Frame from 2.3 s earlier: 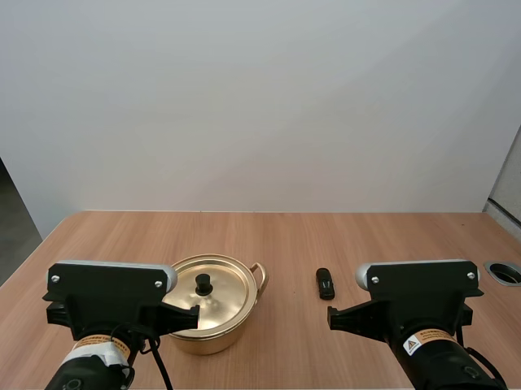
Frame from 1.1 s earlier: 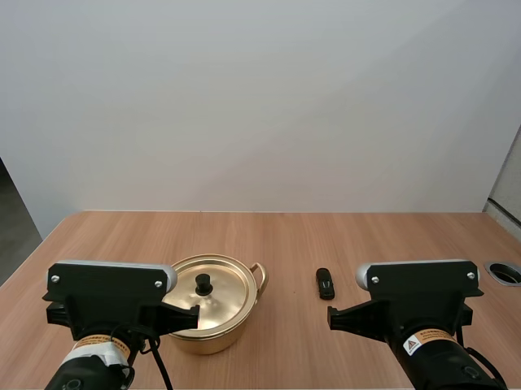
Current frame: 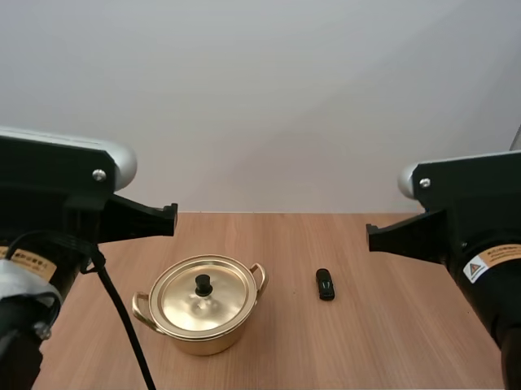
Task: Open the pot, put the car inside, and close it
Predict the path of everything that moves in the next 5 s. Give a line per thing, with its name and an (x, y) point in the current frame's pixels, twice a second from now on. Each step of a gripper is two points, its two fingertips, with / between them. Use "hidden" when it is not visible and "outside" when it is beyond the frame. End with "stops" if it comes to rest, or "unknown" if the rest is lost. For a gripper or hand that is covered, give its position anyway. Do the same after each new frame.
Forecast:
gold pot lid with black knob: (204, 296) (204, 296) (204, 296) (204, 296) (205, 281) (207, 177) (200, 93) (193, 71) stops
black toy car: (325, 284) (325, 284) (325, 284) (325, 284) (325, 284) (325, 284) (325, 284) (325, 284) (325, 284) (323, 284) (285, 274)
robot's left gripper: (104, 157)/(104, 157) (181, 209)/(181, 209) (195, 244)/(218, 255) (189, 264)/(216, 276) (196, 278)/(208, 284) (208, 170)/(223, 176) (168, 56)/(192, 64) (172, 54)/(196, 60) (174, 57)/(197, 63) stops
robot's right gripper: (431, 198)/(431, 198) (381, 208)/(381, 208) (370, 205)/(370, 205) (369, 206)/(369, 206) (369, 208)/(369, 208) (357, 217)/(357, 217) (336, 235)/(357, 231) (321, 259)/(345, 256) (319, 277)/(342, 275) (315, 293)/(336, 290) (312, 267)/(327, 263)

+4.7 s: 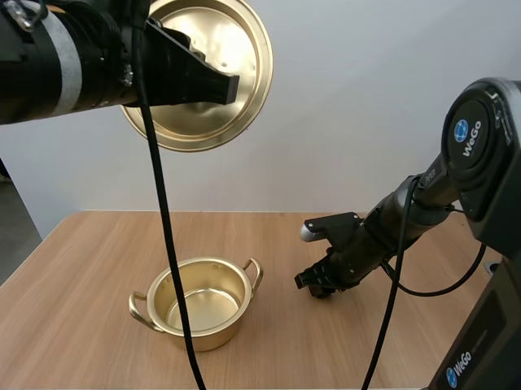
gold pot lid with black knob: (195, 74) (191, 72) (188, 70) (187, 74) (185, 114) (196, 234) (197, 277) (198, 288) (199, 294) stops
black toy car: (322, 284) (261, 268) (200, 252) (208, 286) (206, 308) (205, 310) (206, 313) hidden hidden hidden hidden
robot's left gripper: (175, 58)/(198, 64) (169, 57)/(192, 64) (169, 56)/(192, 62) (168, 56)/(191, 62) (166, 102)/(187, 108) (192, 233)/(206, 238) (192, 267)/(204, 272) (194, 279)/(206, 284) (185, 232)/(217, 246) (155, 124)/(205, 124) (139, 218)/(192, 216)
robot's right gripper: (313, 294)/(328, 290) (291, 245)/(307, 240) (204, 269)/(217, 258) (216, 293)/(228, 282) (234, 269)/(234, 269) (329, 181)/(329, 181) (329, 179)/(329, 179) (330, 179)/(330, 179) (330, 180)/(330, 180) (357, 190)/(357, 190) (404, 234)/(404, 234)

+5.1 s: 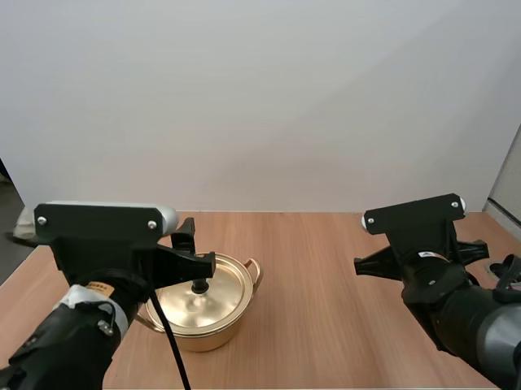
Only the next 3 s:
robot's left gripper: (138, 226)/(191, 228) (136, 273)/(186, 277) (116, 278)/(169, 275) (116, 278)/(169, 275) (117, 279)/(169, 276) (135, 282)/(152, 279) (143, 281)/(143, 281)
robot's right gripper: (409, 248)/(409, 248) (397, 270)/(397, 270) (397, 268)/(397, 268) (387, 251)/(387, 251) (358, 278)/(358, 278) (371, 284)/(371, 284) (371, 284)/(371, 284)

